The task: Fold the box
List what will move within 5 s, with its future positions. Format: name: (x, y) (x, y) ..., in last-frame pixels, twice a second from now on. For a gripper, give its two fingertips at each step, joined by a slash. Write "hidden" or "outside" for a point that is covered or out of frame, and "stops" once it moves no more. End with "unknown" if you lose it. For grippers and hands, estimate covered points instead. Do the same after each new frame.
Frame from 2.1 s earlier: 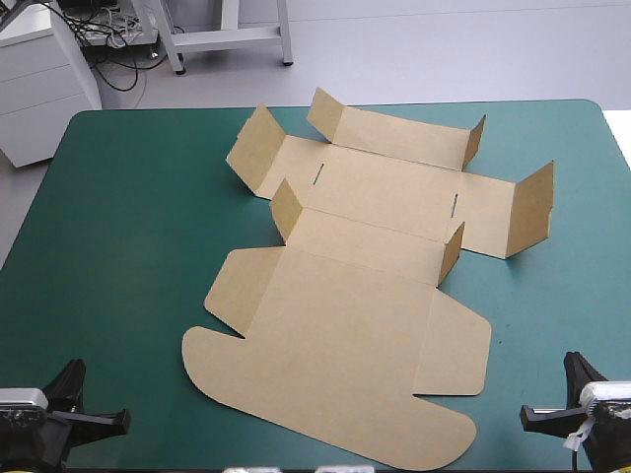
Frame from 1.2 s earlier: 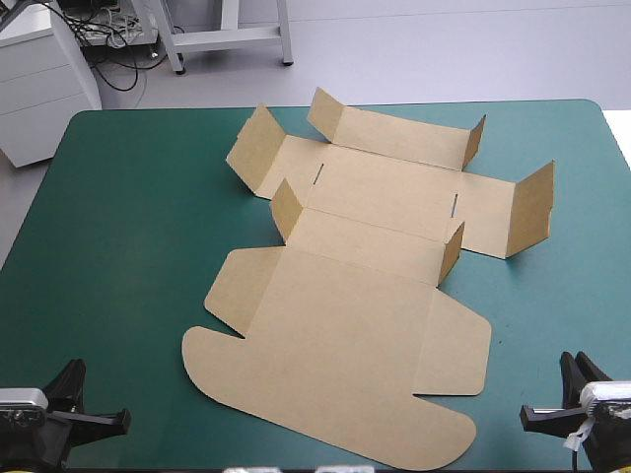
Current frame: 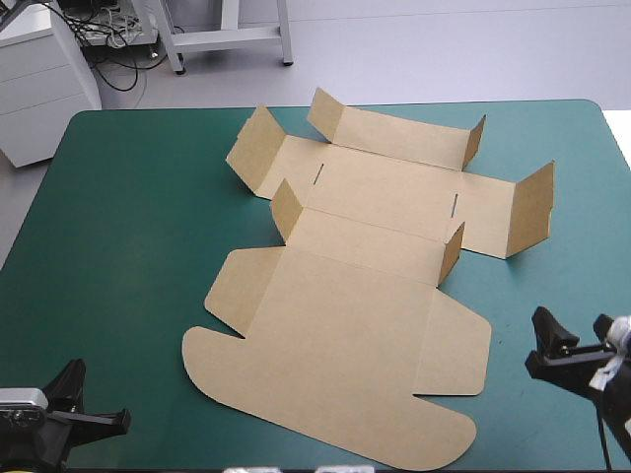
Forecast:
brown cardboard box: (363, 286) (363, 286) (363, 286) (363, 286) (363, 286) (364, 288) (367, 264) (338, 282) (332, 297) (330, 310) (330, 316)
right gripper: (539, 308)/(602, 315) (496, 240)/(549, 247) (458, 217)/(503, 232) (434, 229)/(477, 242) (444, 252)/(463, 258) (448, 262)/(454, 263) (442, 210)/(447, 209) (394, 204)/(398, 201) (363, 205)/(365, 200) (346, 216)/(347, 211) (332, 228)/(333, 223)

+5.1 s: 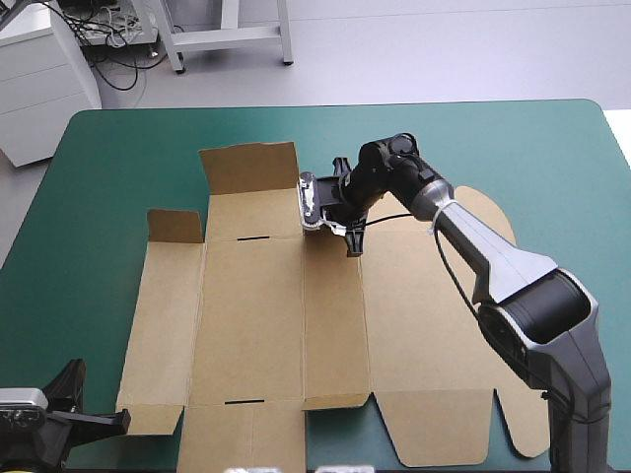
left gripper: (73, 360)/(81, 360) (73, 360)/(81, 360) (72, 360)/(81, 359) (70, 360)/(82, 359) (69, 360)/(82, 359) (46, 360)/(91, 357) (22, 338)/(70, 335) (70, 313)/(102, 319) (113, 307)/(123, 338) (132, 316)/(142, 345) (148, 331)/(164, 345)
right gripper: (329, 230)/(329, 225) (330, 236)/(330, 228) (394, 249)/(407, 241) (459, 261)/(485, 255) (523, 274)/(562, 270) (552, 323)/(585, 320) (577, 353)/(596, 351) (578, 378)/(586, 377) stops

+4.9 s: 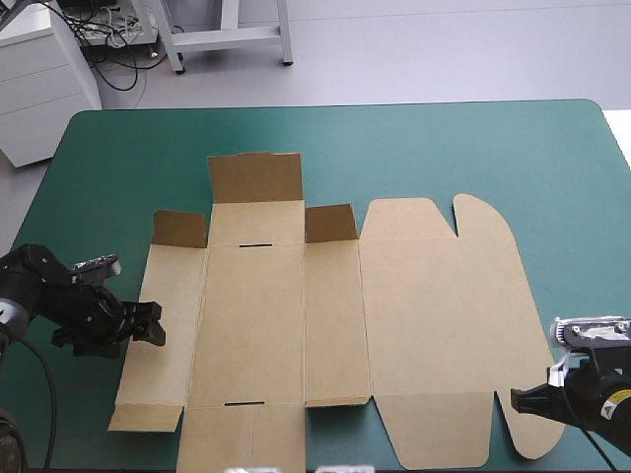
brown cardboard box: (331, 319) (340, 317) (355, 312) (357, 312) (357, 311) (322, 307) (315, 310) (318, 313) (332, 321) (347, 328) (347, 328)
left gripper: (148, 329)/(164, 344) (162, 331)/(179, 339) (184, 328)/(201, 326) (191, 338)/(208, 340) (192, 336)/(196, 339) (187, 262)/(191, 265) (215, 220)/(219, 223) (244, 208)/(246, 212) (266, 221)/(267, 226) (288, 235)/(288, 240) (288, 236)/(288, 241)
right gripper: (578, 377)/(586, 376) (578, 377)/(586, 376) (578, 376)/(586, 375) (578, 376)/(586, 375) (578, 377)/(586, 376) (577, 378)/(585, 377) (577, 378)/(585, 377) (576, 373)/(584, 372) (573, 362)/(581, 361) (570, 350)/(578, 349) (544, 239)/(551, 239)

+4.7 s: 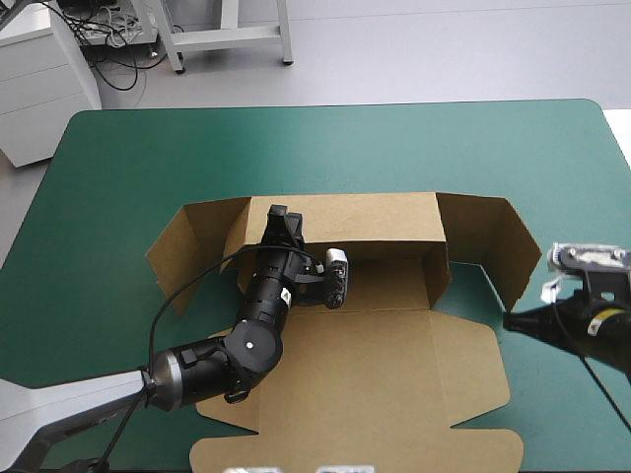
brown cardboard box: (347, 328) (347, 328) (347, 328) (341, 326) (338, 326) (335, 327) (332, 327) (326, 328) stops
right gripper: (562, 307)/(570, 307) (531, 189)/(538, 189) (479, 163)/(485, 162) (468, 186)/(474, 185) (463, 195)/(469, 195) (457, 202)/(464, 203) (454, 213)/(460, 215) (461, 248)/(468, 252) (465, 252)/(473, 256) (469, 232)/(476, 236) (473, 243)/(481, 247)

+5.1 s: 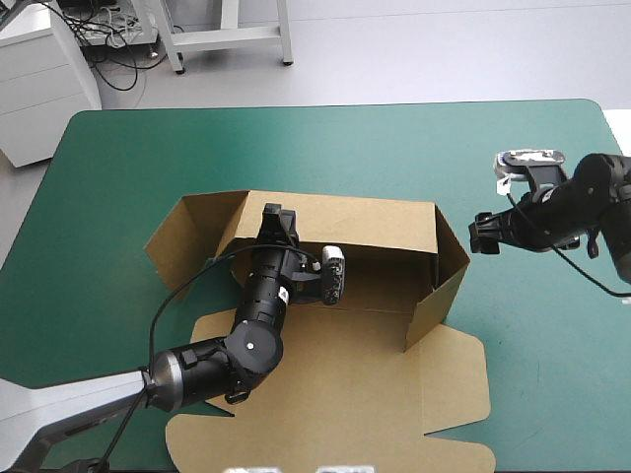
brown cardboard box: (324, 330) (324, 330) (324, 330) (324, 330) (327, 329) (334, 326) (341, 323) (346, 321) (347, 319) (347, 316) (344, 308)
left gripper: (281, 234)/(281, 239) (281, 234)/(281, 239) (281, 234)/(281, 239) (281, 234)/(281, 239) (281, 233)/(281, 239) (280, 233)/(280, 239) (280, 233)/(280, 239) (281, 232)/(281, 239) (286, 226)/(285, 246) (292, 217)/(288, 264) (303, 230)/(297, 278)
right gripper: (474, 248)/(482, 252) (463, 279)/(472, 285) (442, 294)/(446, 300) (424, 291)/(427, 297) (415, 280)/(418, 287) (418, 261)/(422, 267) (420, 242)/(425, 247) (421, 235)/(426, 240) (422, 233)/(427, 238) (420, 228)/(425, 233) (413, 215)/(418, 219)

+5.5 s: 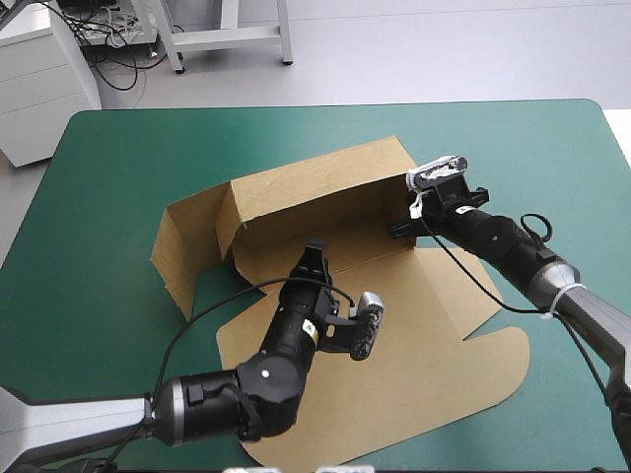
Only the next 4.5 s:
brown cardboard box: (341, 299) (338, 301) (337, 302) (343, 306) (352, 314) (361, 321) (362, 318) (362, 314) stops
left gripper: (315, 244)/(308, 294) (225, 184)/(213, 216) (141, 193)/(136, 211) (110, 216)/(112, 229) (112, 221)/(116, 234) (114, 227)/(119, 238) stops
right gripper: (406, 200)/(411, 204) (404, 201)/(409, 205) (403, 202)/(408, 206) (413, 206)/(418, 209) (429, 213)/(435, 215) (445, 220)/(452, 220) (432, 205)/(442, 204) (414, 186)/(427, 183) (414, 192)/(442, 191) (415, 200)/(460, 201)

